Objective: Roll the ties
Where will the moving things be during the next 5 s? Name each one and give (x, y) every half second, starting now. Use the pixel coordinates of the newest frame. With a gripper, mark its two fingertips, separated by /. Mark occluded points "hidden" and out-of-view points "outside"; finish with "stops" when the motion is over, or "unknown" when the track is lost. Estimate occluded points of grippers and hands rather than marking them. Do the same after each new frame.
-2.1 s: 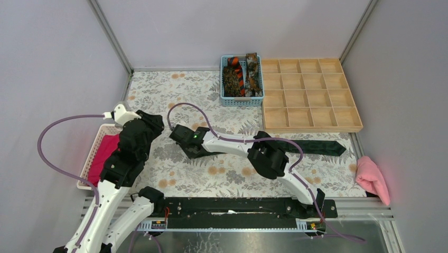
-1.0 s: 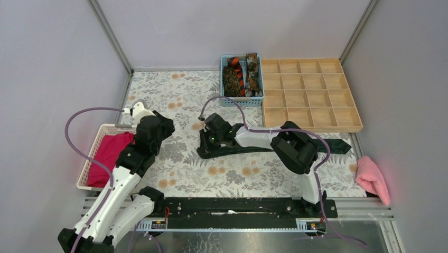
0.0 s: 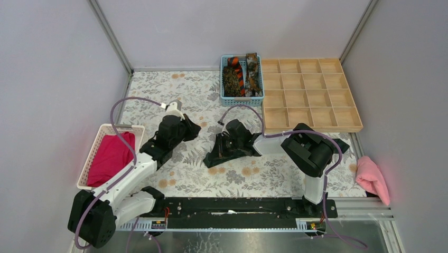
robot's left gripper: (201, 127)/(201, 127) (209, 144)/(209, 144) (211, 150)/(211, 150) (209, 149)/(209, 149) (211, 152)/(211, 152) (210, 153)/(210, 153) (208, 139)/(208, 139) (187, 123)/(187, 123) (194, 141)/(194, 141) (176, 119)/(176, 119) (172, 115)/(172, 115)
robot's right gripper: (210, 158)/(210, 158) (214, 160)/(215, 160) (214, 159)/(218, 159) (211, 161)/(211, 161) (216, 167)/(218, 167) (220, 167)/(225, 167) (222, 164)/(227, 163) (222, 161)/(228, 158) (232, 161)/(234, 160) (222, 172)/(223, 172) (202, 164)/(203, 163)

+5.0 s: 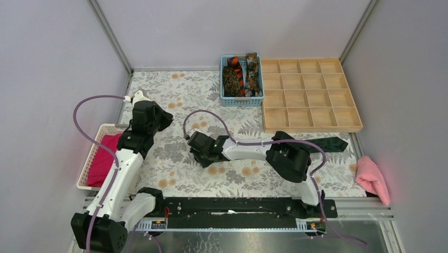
dark green tie: (280, 149) (278, 150) (278, 150) (278, 150) (282, 149) (285, 148) (287, 148) stops
robot's left gripper: (172, 115)/(172, 115) (168, 114)/(168, 114) (161, 114)/(161, 114) (162, 115)/(162, 115) (178, 117)/(178, 117) (217, 125)/(217, 125) (218, 127)/(218, 127) (223, 136)/(223, 136) (224, 140)/(224, 140) (231, 135)/(231, 135) (232, 139)/(232, 139)
robot's right gripper: (202, 164)/(203, 163) (198, 157)/(206, 150) (193, 156)/(201, 150) (199, 156)/(199, 156) (208, 156)/(208, 156) (221, 157)/(221, 157) (230, 155)/(230, 155) (240, 153)/(240, 153) (238, 155)/(246, 153) (242, 150)/(242, 150) (240, 169)/(240, 169)

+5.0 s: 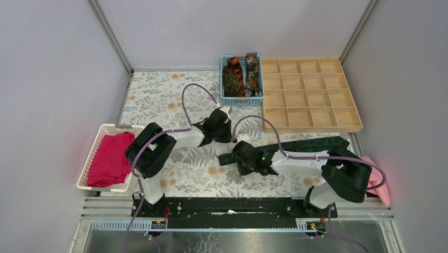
robot's left gripper: (232, 139)/(232, 139) (228, 144)/(228, 144) (223, 142)/(223, 142) (196, 110)/(196, 110) (185, 115)/(185, 115) (186, 119)/(186, 119) (187, 119)/(187, 119) (188, 119)/(188, 119) (190, 121)/(190, 121) (191, 120)/(191, 120) (193, 122)/(193, 122)
robot's right gripper: (239, 170)/(239, 170) (231, 162)/(231, 162) (231, 161)/(231, 161) (223, 158)/(231, 154) (215, 156)/(224, 151) (218, 158)/(227, 152) (218, 158)/(228, 152) (222, 154)/(227, 153) (223, 153)/(226, 152) (217, 148)/(219, 147) (214, 150)/(216, 149)

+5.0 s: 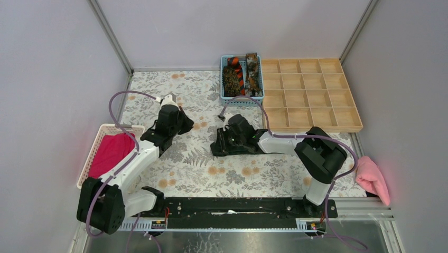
robot's left gripper: (193, 122)/(193, 122) (201, 119)/(201, 119) (221, 124)/(221, 124) (228, 129)/(228, 129) (229, 140)/(229, 140) (229, 143)/(229, 143) (229, 140)/(229, 140) (229, 141)/(229, 141) (232, 139)/(232, 139) (235, 135)/(235, 135) (237, 133)/(237, 133)
robot's right gripper: (214, 150)/(216, 149) (218, 148)/(220, 147) (216, 147)/(217, 146) (215, 146)/(216, 145) (216, 145)/(218, 145) (221, 141)/(223, 140) (228, 139)/(230, 138) (241, 141)/(242, 141) (244, 142)/(244, 142) (247, 144)/(256, 145) (253, 141)/(254, 141)

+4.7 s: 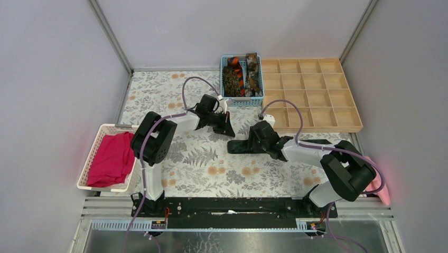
robot's left gripper: (235, 135)/(235, 135) (237, 133)/(237, 133) (241, 133)/(241, 133) (245, 136)/(245, 136) (244, 140)/(244, 140) (243, 139)/(243, 139) (242, 139)/(242, 139) (240, 138)/(240, 138) (236, 116)/(237, 116) (203, 110)/(203, 110) (193, 113)/(193, 113)
robot's right gripper: (248, 144)/(257, 145) (253, 139)/(253, 139) (258, 143)/(259, 143) (254, 142)/(262, 143) (253, 148)/(253, 148) (243, 159)/(243, 159) (237, 151)/(237, 151) (238, 151)/(238, 151) (246, 145)/(250, 144) (230, 138)/(241, 134) (226, 146)/(236, 141)

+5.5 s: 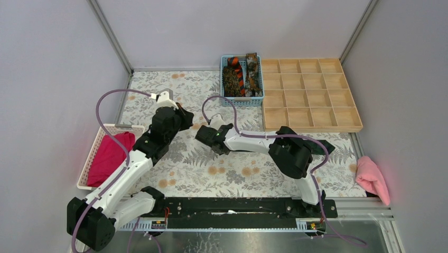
dark green tie: (279, 145) (279, 145) (279, 146) (270, 151) (264, 153) (260, 154) (260, 154) (262, 154) stops
robot's left gripper: (193, 114)/(193, 114) (194, 115)/(194, 115) (194, 116)/(194, 116) (193, 118)/(193, 118) (210, 121)/(210, 121) (228, 139)/(228, 139) (234, 148)/(234, 148) (233, 151)/(233, 151) (236, 151)/(236, 151) stops
robot's right gripper: (228, 147)/(239, 141) (230, 145)/(238, 142) (232, 143)/(236, 142) (215, 153)/(217, 153) (211, 157)/(214, 157) (217, 158)/(220, 158) (220, 159)/(222, 159) (225, 158)/(227, 157) (227, 154)/(230, 154) (233, 153)/(235, 153) (240, 153)/(243, 153)

